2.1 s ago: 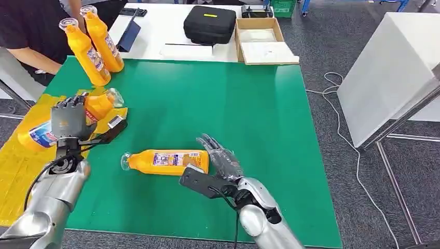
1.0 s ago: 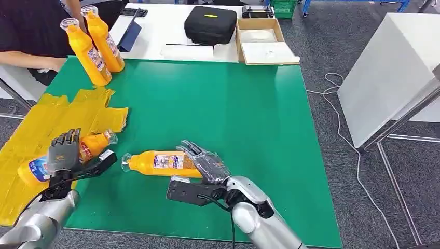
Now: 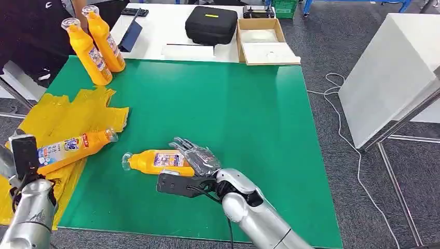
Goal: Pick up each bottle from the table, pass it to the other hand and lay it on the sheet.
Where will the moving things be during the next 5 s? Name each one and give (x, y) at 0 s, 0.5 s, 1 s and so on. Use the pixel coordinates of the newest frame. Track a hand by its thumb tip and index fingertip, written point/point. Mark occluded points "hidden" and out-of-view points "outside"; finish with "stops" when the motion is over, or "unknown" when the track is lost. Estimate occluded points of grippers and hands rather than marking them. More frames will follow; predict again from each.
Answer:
orange bottle: (67, 150) (67, 149) (44, 149) (19, 83) (24, 54) (48, 51) (73, 47) (82, 45) stops
orange bottle: (168, 162) (168, 162) (168, 161) (171, 160) (172, 162) (171, 166) (171, 169) (176, 148) (186, 111) (181, 91) (154, 94)
left robot hand: (22, 133)/(1, 143) (30, 111)/(1, 109) (32, 102)/(1, 80) (31, 101)/(1, 77) (30, 98)/(1, 75) (27, 95)/(1, 74) (25, 91)/(1, 73) (41, 93)/(13, 74) (70, 99)/(34, 75) (89, 104)/(57, 79) (112, 108)/(99, 85)
right robot hand: (170, 175)/(170, 144) (173, 175)/(176, 147) (174, 174)/(173, 149) (178, 175)/(178, 150) (182, 176)/(182, 152) (186, 179)/(187, 155) (191, 181)/(191, 158) (199, 163)/(201, 141) (210, 132)/(214, 110) (206, 118)/(212, 92) (183, 122)/(188, 92)
human hand: outside (4, 140)/(1, 150) (14, 153)/(3, 159) (19, 81)/(23, 98) outside outside outside outside outside outside outside

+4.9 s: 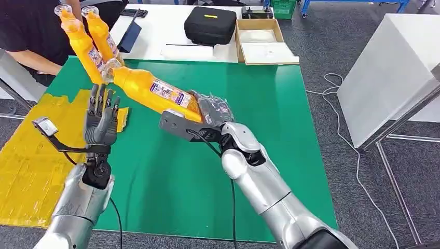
orange bottle: (155, 94) (147, 96) (136, 100) (130, 103) (132, 106) (135, 107) (134, 106) (115, 104) (84, 99) (81, 103) (84, 111)
left robot hand: (109, 108)/(96, 85) (125, 107)/(112, 86) (134, 102)/(128, 75) (133, 102)/(129, 73) (134, 104)/(132, 79) (136, 105)/(135, 83) (133, 102)/(132, 81) (113, 97)/(110, 80) (97, 94)/(79, 83) (98, 102)/(81, 82) (104, 118)/(103, 95)
right robot hand: (185, 122)/(190, 91) (177, 124)/(183, 93) (167, 128)/(172, 97) (162, 131)/(167, 102) (163, 134)/(168, 104) (166, 136)/(170, 106) (170, 135)/(178, 108) (194, 127)/(203, 104) (210, 125)/(218, 104) (211, 130)/(218, 109) (207, 134)/(213, 112)

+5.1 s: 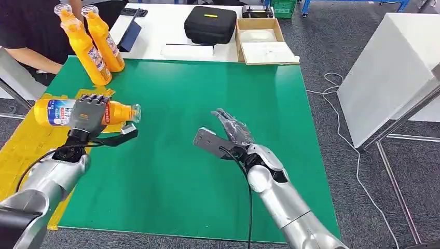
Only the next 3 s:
orange bottle: (84, 113) (74, 141) (74, 147) (77, 148) (68, 144) (56, 139) (47, 136)
left robot hand: (106, 122)/(109, 98) (99, 150)/(99, 126) (100, 159)/(96, 132) (104, 163)/(94, 133) (108, 133)/(106, 106) (113, 93)/(123, 71) (117, 61)/(135, 43)
right robot hand: (206, 134)/(212, 112) (199, 143)/(203, 118) (196, 146)/(199, 121) (194, 148)/(197, 123) (209, 132)/(214, 105) (228, 111)/(235, 82) (243, 95)/(252, 63)
human hand: outside outside outside (23, 52)/(43, 58) (29, 72)/(37, 81) (37, 98)/(30, 109) (43, 118)/(24, 131)

